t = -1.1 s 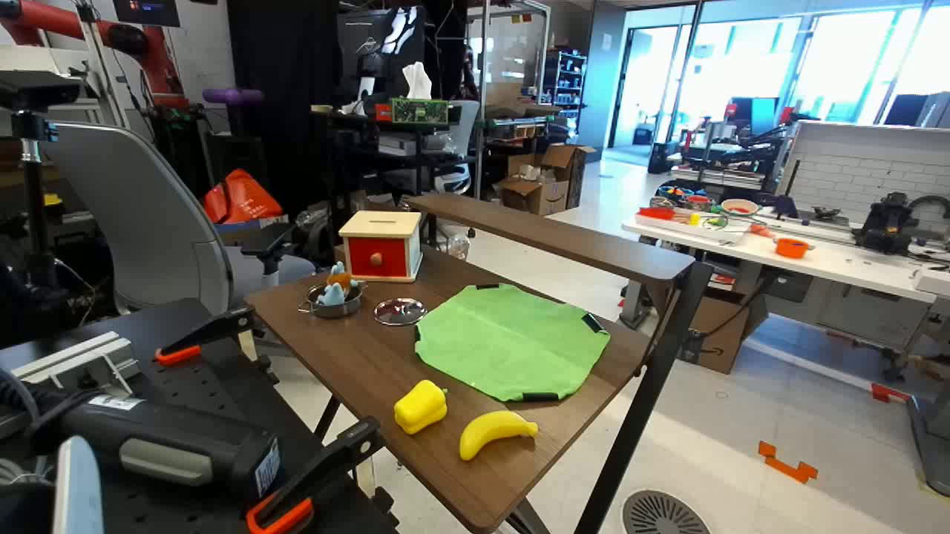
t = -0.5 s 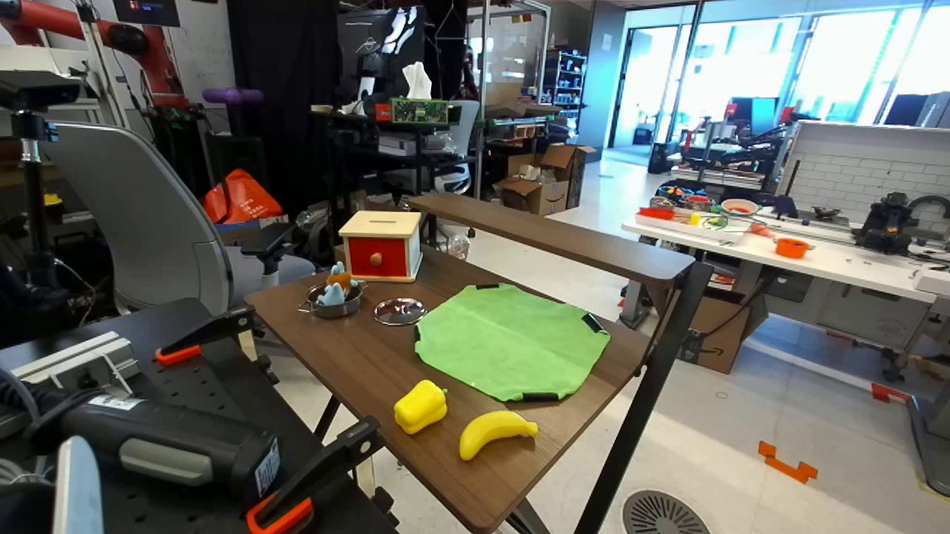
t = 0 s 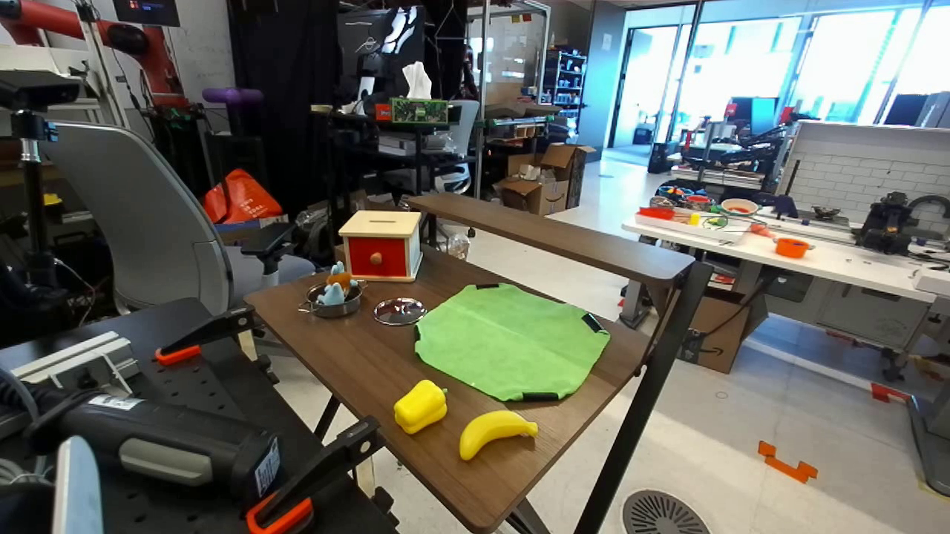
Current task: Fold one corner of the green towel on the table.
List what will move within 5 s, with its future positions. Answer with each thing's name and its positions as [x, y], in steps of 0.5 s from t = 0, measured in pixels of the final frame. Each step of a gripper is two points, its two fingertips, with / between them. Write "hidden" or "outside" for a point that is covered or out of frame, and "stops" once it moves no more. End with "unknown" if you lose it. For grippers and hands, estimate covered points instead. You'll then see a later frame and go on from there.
gripper: [266, 12]/[252, 27] [354, 99]/[341, 96] [456, 186]/[443, 165] [524, 289]/[511, 255] [542, 357]/[532, 317] [546, 392]/[538, 349] [548, 412]/[540, 369] [547, 414]/[543, 387] [547, 396]/[547, 393] [542, 361]/[542, 359] [538, 317]/[538, 315]

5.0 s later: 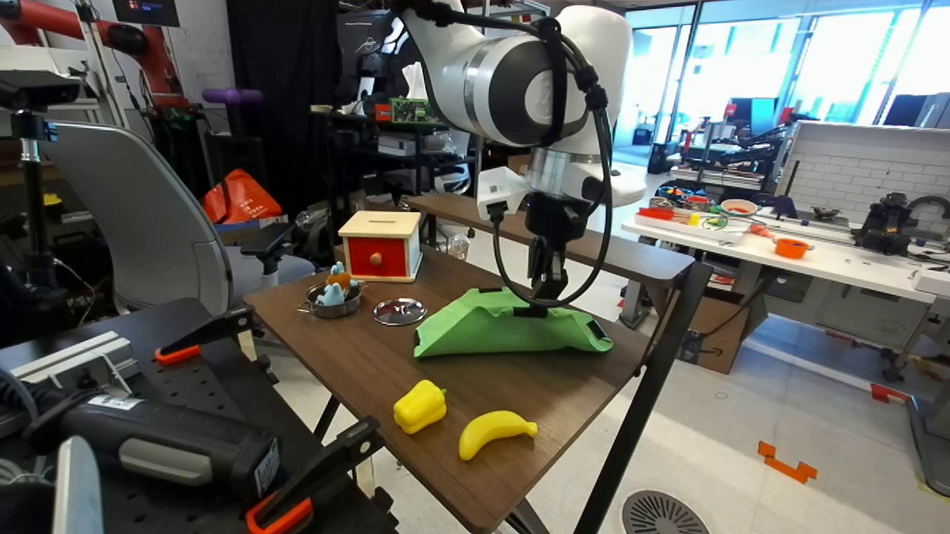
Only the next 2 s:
gripper: [538, 317]/[538, 315] [534, 321]/[533, 319] [536, 335]/[535, 334] [539, 343]/[536, 336] [555, 323]/[545, 300]

